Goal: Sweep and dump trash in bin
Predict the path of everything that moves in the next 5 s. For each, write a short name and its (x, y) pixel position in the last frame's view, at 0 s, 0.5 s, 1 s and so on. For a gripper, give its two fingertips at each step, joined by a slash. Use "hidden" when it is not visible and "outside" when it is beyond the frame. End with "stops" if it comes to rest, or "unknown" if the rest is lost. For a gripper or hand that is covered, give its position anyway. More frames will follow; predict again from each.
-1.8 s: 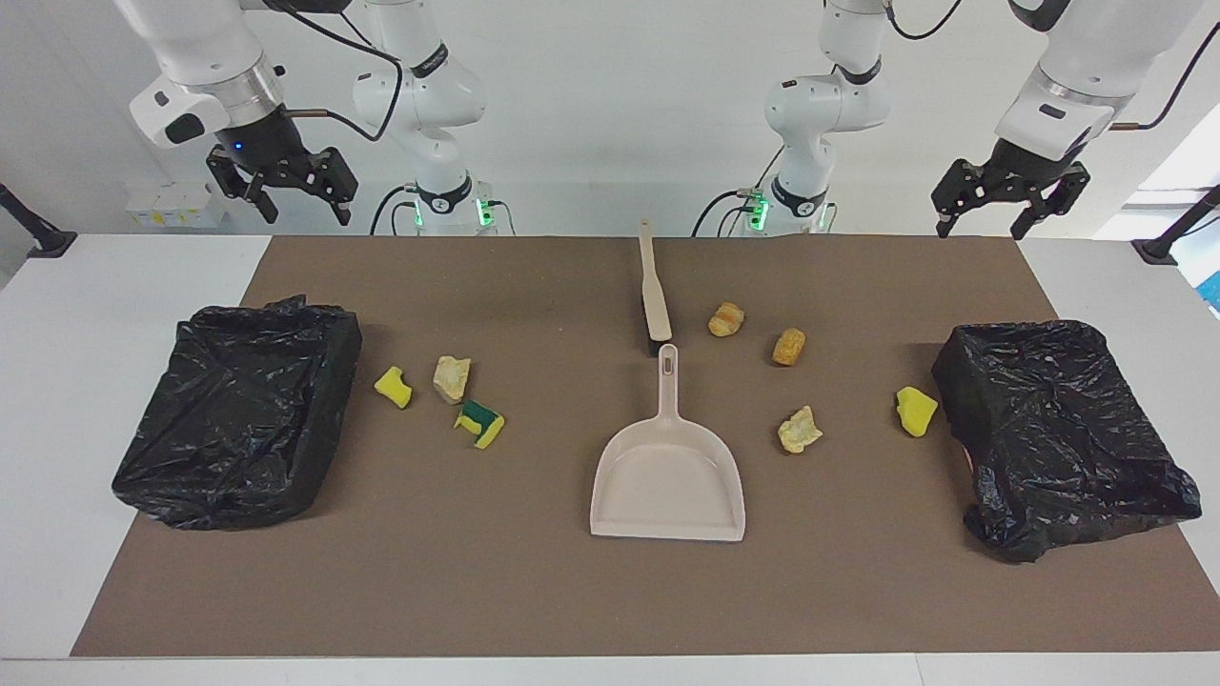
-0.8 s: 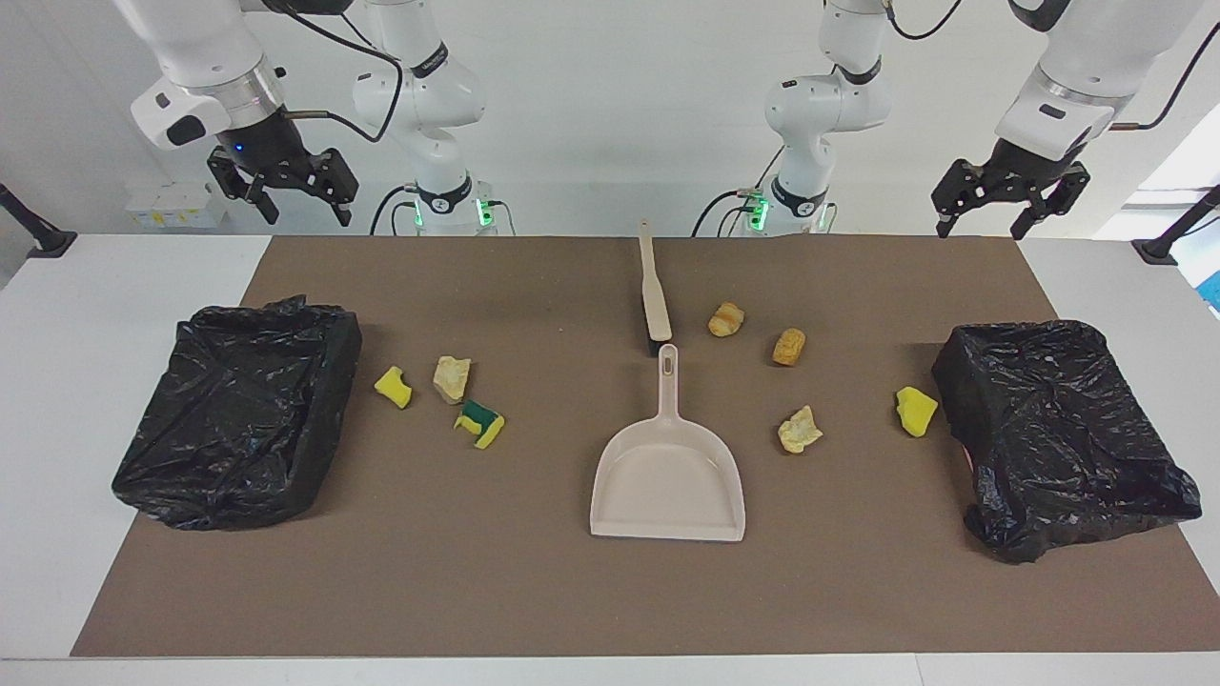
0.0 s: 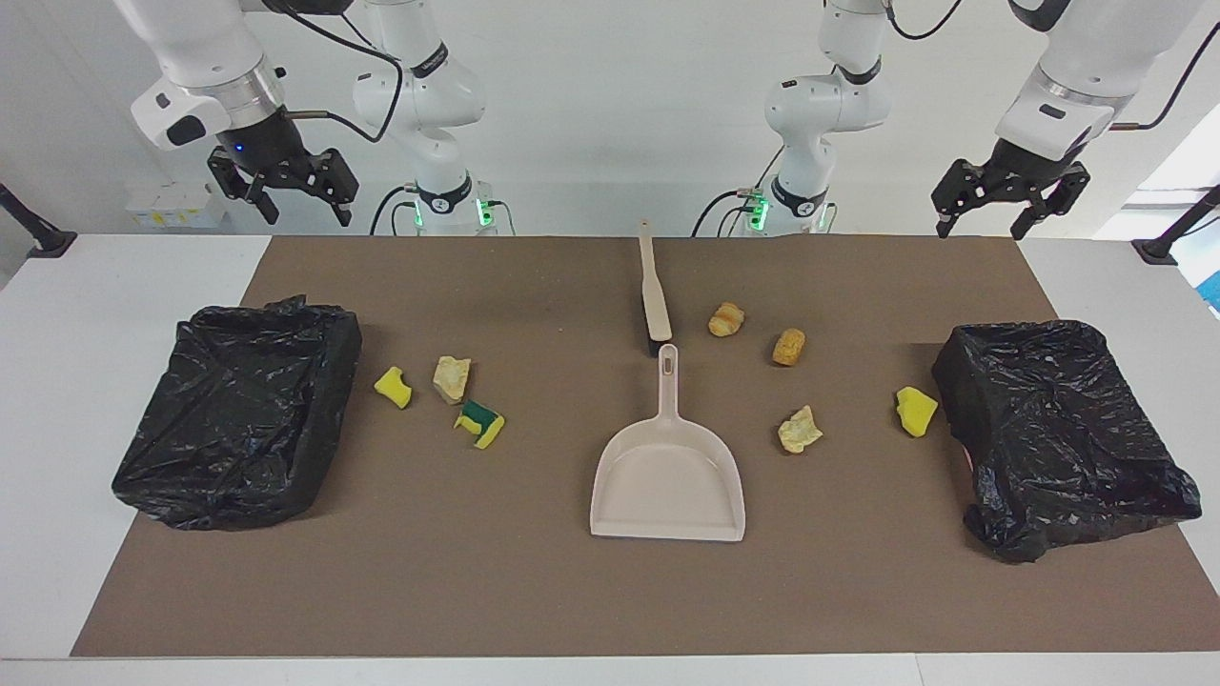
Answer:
robot's left gripper: (948, 232)/(1017, 233) (948, 232)/(1017, 233) (948, 232)/(1017, 233) (948, 232)/(1017, 233) (941, 231)/(1011, 233) (908, 230)/(979, 235) (802, 228)/(866, 237) (724, 239)/(781, 249) (662, 240)/(712, 248) (629, 248)/(674, 253) (630, 254)/(674, 256)
robot's right gripper: (277, 219)/(344, 221) (277, 219)/(344, 221) (277, 219)/(344, 221) (277, 219)/(344, 221) (277, 219)/(344, 221) (275, 219)/(343, 222) (312, 238)/(380, 236) (378, 299)/(444, 294) (457, 341)/(520, 338) (522, 353)/(582, 352) (517, 355)/(577, 354)

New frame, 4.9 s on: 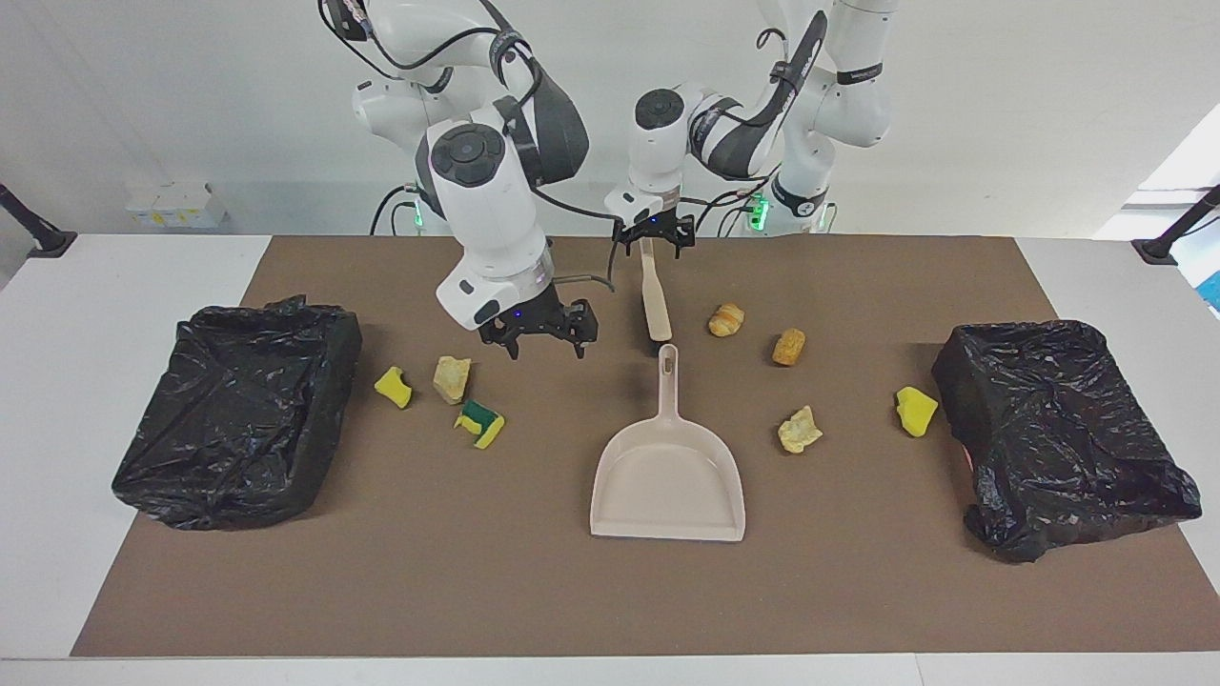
beige dustpan: (667, 471) (667, 471) (667, 471) (667, 471) (667, 471) (667, 471) (667, 471) (667, 468) (662, 460) (633, 449) (594, 405)
beige hand brush: (654, 293) (654, 293) (654, 293) (654, 293) (654, 293) (699, 303) (788, 326) (892, 361) (938, 386) (927, 393) (863, 392)
yellow-green sponge piece: (915, 410) (915, 410) (915, 410) (915, 410) (915, 410) (915, 410) (915, 410) (915, 410) (915, 410) (910, 409) (852, 404)
robot's left gripper: (629, 253)/(674, 256) (627, 252)/(670, 254) (626, 250)/(665, 252) (627, 250)/(660, 249) (637, 251)/(649, 250) (673, 250)/(686, 248) (749, 267)/(763, 264) (865, 306)/(879, 302) (903, 333)/(918, 329) (884, 334)/(899, 331) (800, 331)/(814, 331)
robot's right gripper: (519, 354)/(579, 354) (512, 356)/(572, 356) (511, 357)/(571, 357) (522, 365)/(582, 363) (595, 390)/(652, 391) (635, 382)/(689, 385) (635, 390)/(684, 392) (640, 398)/(665, 398) (626, 383)/(644, 380) (540, 381)/(555, 370) (505, 381)/(509, 364)

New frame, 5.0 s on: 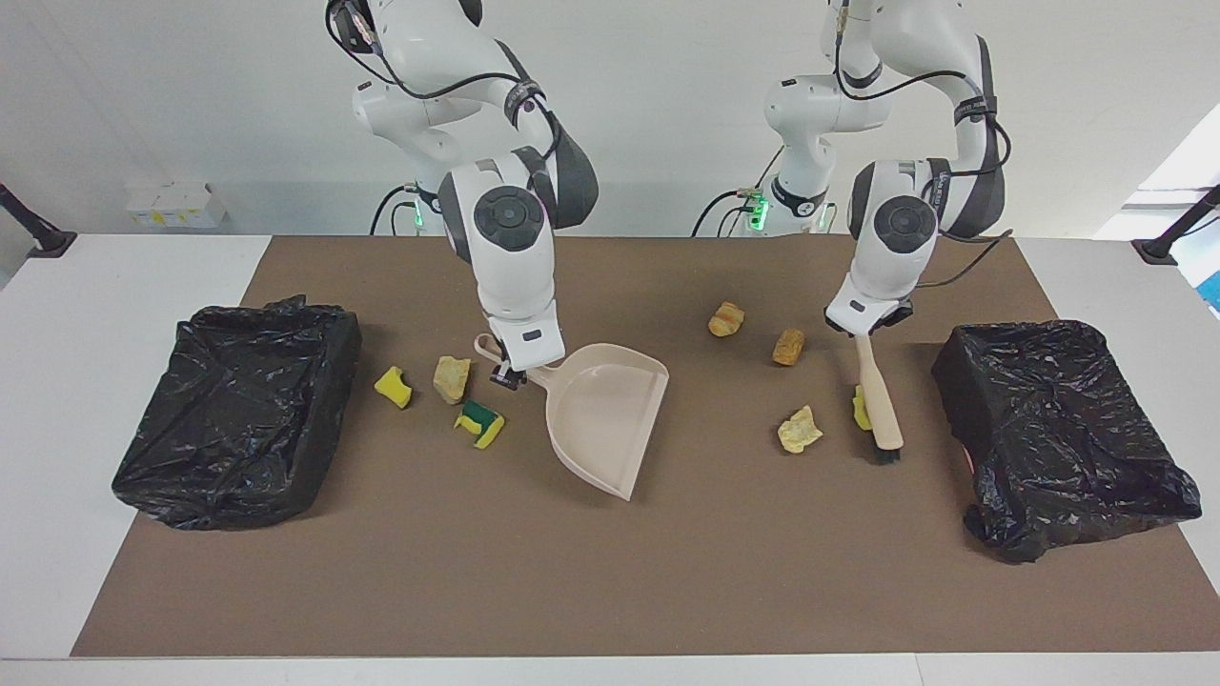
beige dustpan: (597, 410) (576, 371) (579, 370) (575, 369) (574, 368) (579, 371) (606, 368) (621, 366) (629, 370) (645, 361) (650, 344)
beige hand brush: (875, 394) (773, 368) (780, 329) (784, 340) (819, 345) (837, 331) (836, 313) (826, 298) (777, 296) (747, 311) (747, 314)
yellow-green sponge piece: (865, 406) (753, 382) (760, 344) (761, 356) (792, 363) (820, 355) (823, 334) (812, 319) (764, 316) (727, 330) (683, 321)
brown bread roll: (789, 347) (789, 347) (789, 347) (788, 342) (794, 336) (799, 331) (800, 312) (788, 303) (743, 297) (721, 287) (726, 284)
pale pastry piece: (799, 431) (749, 431) (764, 425) (760, 427) stops
robot's left gripper: (806, 332)/(820, 331) (758, 308)/(772, 309) (763, 265)/(777, 264) (759, 283)/(772, 281) (801, 291)/(813, 287) (801, 270)/(813, 266) (801, 251)/(813, 246) (779, 239)/(790, 234) (745, 241)/(756, 237) (714, 259)/(725, 256) (723, 250)/(735, 246)
robot's right gripper: (507, 380)/(513, 364) (506, 372)/(507, 356) (509, 372)/(509, 357) (507, 369)/(508, 353) (504, 367)/(506, 351) (518, 356)/(522, 342) (540, 345)/(547, 332) (553, 338)/(561, 326) (557, 338)/(565, 326) (573, 342)/(580, 330) (583, 332)/(587, 319)

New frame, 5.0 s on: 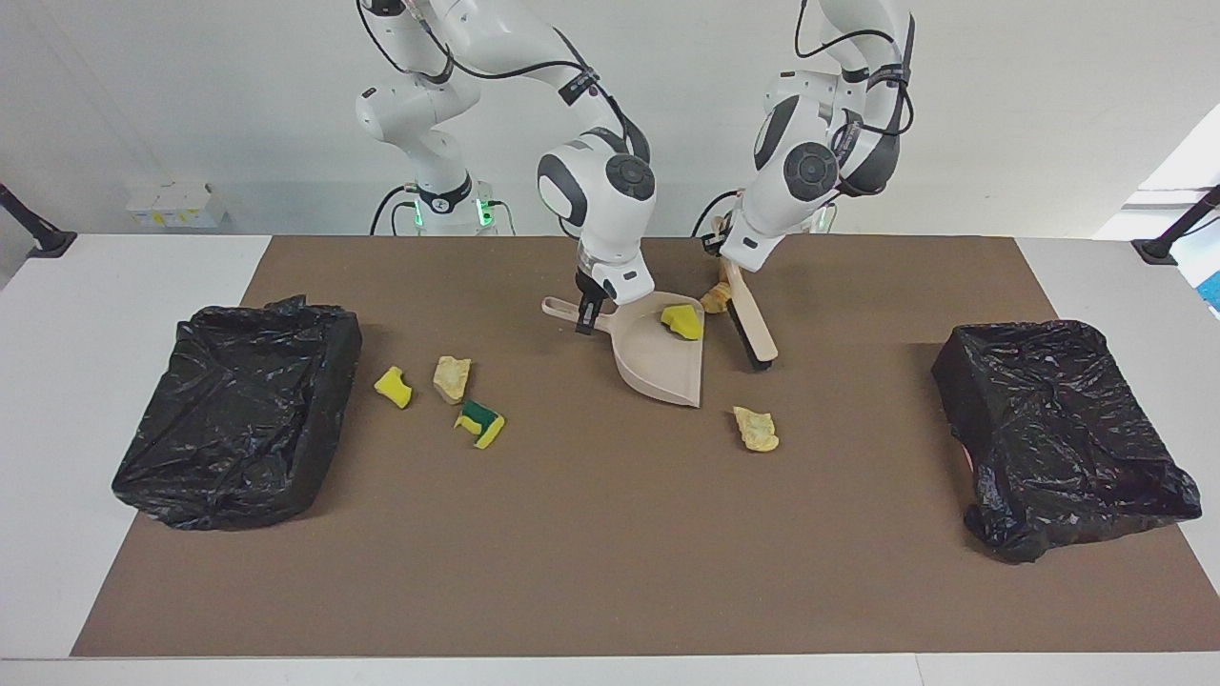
beige dustpan: (650, 343) (634, 317) (623, 303) (609, 294) (613, 298) (619, 308) (616, 315) stops
beige hand brush: (747, 314) (776, 284) (773, 266) (757, 256) (711, 280) (660, 290) (694, 324) (773, 386) (804, 414) (793, 402) (764, 365)
yellow-green sponge piece: (681, 320) (660, 289) (643, 276) (624, 269) (626, 270) (627, 274) (625, 282) stops
small striped croissant: (715, 299) (713, 293) (713, 293) (713, 293) (675, 309) (639, 322) (633, 332) (629, 342) stops
brown bread roll: (726, 284) (734, 267) (734, 267) (734, 267) (701, 278) (667, 276) stops
pale pastry piece: (755, 429) (755, 429) (755, 429) (755, 429) (755, 429) (755, 429) (755, 429) (755, 429) (755, 429) (748, 420) (724, 392)
robot's left gripper: (726, 247)/(738, 244) (739, 214)/(750, 207) (725, 197)/(736, 191) (703, 219)/(714, 214) (660, 237)/(671, 236) (634, 234)/(646, 233) (660, 257)/(672, 256) (744, 321)/(758, 321) (825, 362)/(840, 367) (832, 356)/(845, 364) (809, 312)/(820, 320)
robot's right gripper: (582, 332)/(586, 319) (566, 318)/(566, 305) (550, 301)/(550, 288) (541, 290)/(541, 285) (550, 298)/(550, 294) (562, 316)/(562, 313) (560, 323)/(560, 319) (550, 337)/(553, 322) (540, 339)/(543, 315) (526, 330)/(526, 306) (527, 324)/(527, 303)

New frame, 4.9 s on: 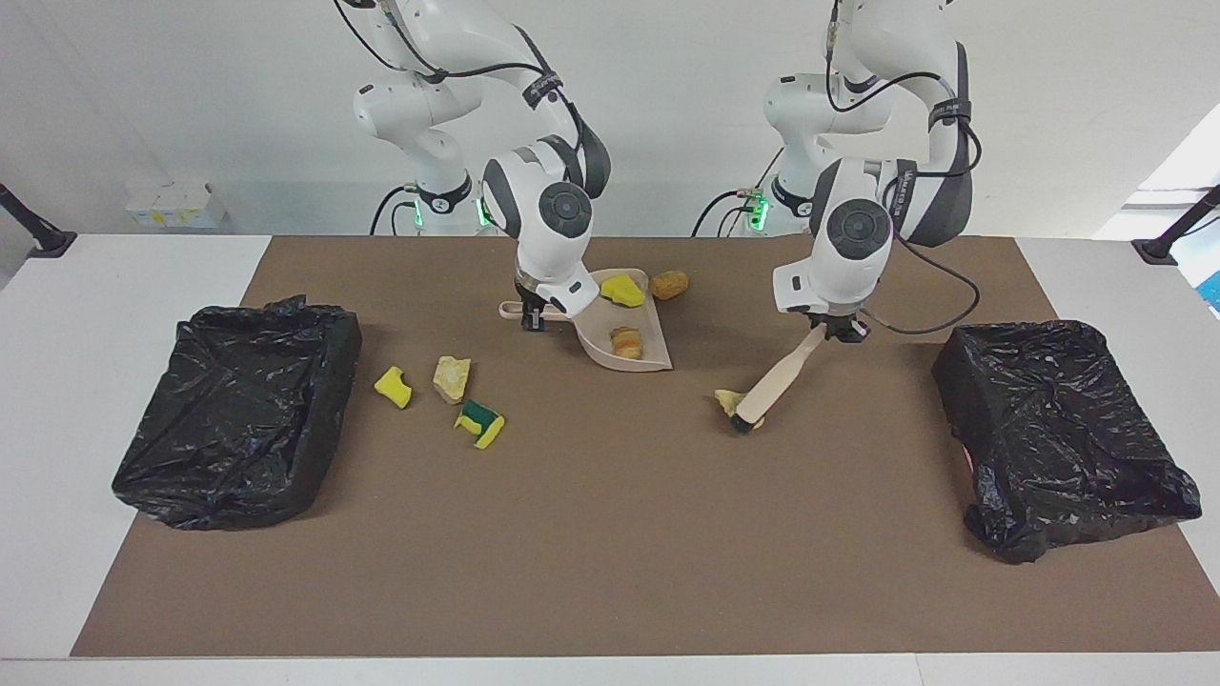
beige hand brush: (778, 379) (721, 323) (703, 290) (719, 282) (703, 283) (678, 274) (686, 252) (704, 249) (678, 267) (655, 286) (647, 290)
yellow-green sponge piece: (621, 290) (620, 290) (620, 291) (620, 292) (621, 291) (622, 290) (623, 290) (623, 290) (618, 294) (603, 306) (593, 316)
small striped croissant: (625, 341) (625, 341) (623, 343) (623, 343) (624, 342) (623, 342) (620, 343) (620, 343) (618, 344) (614, 349) (605, 358)
brown bread roll: (669, 284) (669, 284) (669, 284) (669, 284) (669, 284) (669, 284) (669, 284) (668, 285) (658, 291) (631, 307) (621, 314)
pale pastry piece: (738, 408) (683, 346) (677, 339) (675, 338) (662, 332) (646, 325) (640, 324) (640, 324) (639, 326) (632, 333) (623, 341)
robot's left gripper: (818, 327)/(830, 335) (762, 273)/(772, 282) (744, 233)/(755, 242) (744, 216)/(756, 219) (704, 238)/(717, 238) (662, 223)/(675, 225) (667, 199)/(679, 197) (673, 199)/(684, 194) (641, 229)/(652, 224) (613, 241)/(624, 239) (627, 236)/(639, 234)

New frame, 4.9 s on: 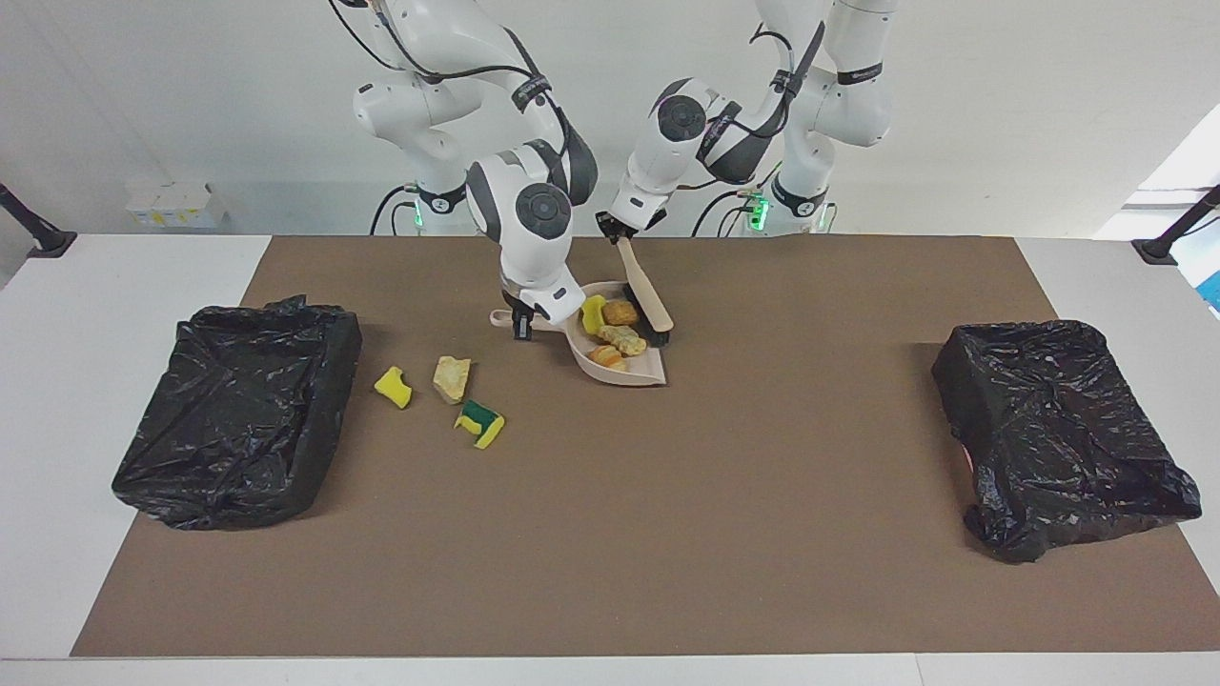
beige dustpan: (602, 333) (601, 342) (567, 341) (476, 338) (394, 333) (360, 330) (221, 352) (150, 362) (156, 362) (157, 357) (137, 333)
beige hand brush: (644, 292) (655, 285) (656, 263) (651, 268) stops
yellow-green sponge piece: (593, 314) (595, 321) (563, 319) (473, 314) (392, 309) (358, 305) (242, 327) (194, 343) (207, 346) (208, 341) (187, 316)
small striped croissant: (606, 356) (603, 365) (569, 369) (476, 367) (392, 364) (358, 360) (247, 391) (268, 397) (290, 394) stops
brown bread roll: (620, 313) (625, 319) (594, 318) (506, 313) (427, 307) (395, 305) (305, 343) (291, 360) stops
pale pastry piece: (623, 339) (622, 348) (588, 349) (497, 345) (416, 341) (383, 337) (285, 369) (254, 406) stops
robot's left gripper: (620, 236)/(631, 234) (642, 230)/(655, 228) (639, 215)/(651, 213) (634, 220)/(645, 219) (633, 226)/(645, 225) (630, 227)/(643, 226) (626, 237)/(670, 237) (684, 258)/(735, 263) (758, 252)/(817, 259) (860, 233)/(926, 241) (907, 221)/(975, 229)
robot's right gripper: (516, 335)/(517, 320) (516, 339)/(518, 324) (491, 339)/(493, 323) (419, 338)/(422, 320) (283, 330)/(288, 312) (116, 315)/(125, 296) (37, 307)/(49, 287) (12, 299)/(31, 281) (1, 268)/(21, 250) (28, 274)/(45, 256) (10, 268)/(22, 247)

